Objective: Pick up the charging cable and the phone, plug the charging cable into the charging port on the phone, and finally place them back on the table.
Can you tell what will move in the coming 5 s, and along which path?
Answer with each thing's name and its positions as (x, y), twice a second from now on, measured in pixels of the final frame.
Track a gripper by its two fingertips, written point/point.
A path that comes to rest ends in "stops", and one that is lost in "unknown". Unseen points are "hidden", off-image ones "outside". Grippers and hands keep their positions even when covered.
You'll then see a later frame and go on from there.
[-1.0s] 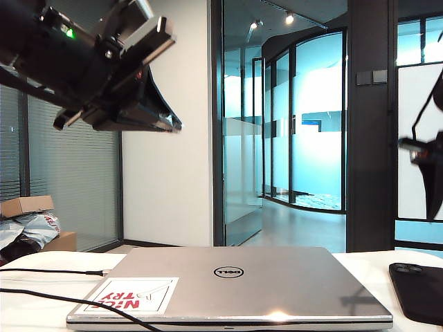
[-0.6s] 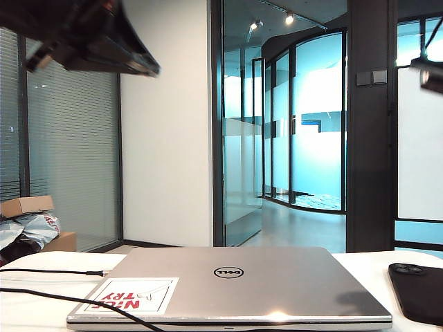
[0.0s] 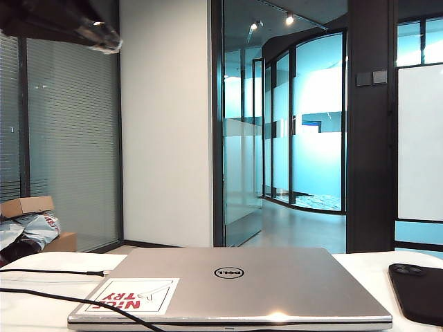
robot's left gripper: (116, 44)/(117, 43) (81, 80)/(82, 79) (75, 114)/(76, 113) (84, 85)/(85, 83) outside outside outside stops

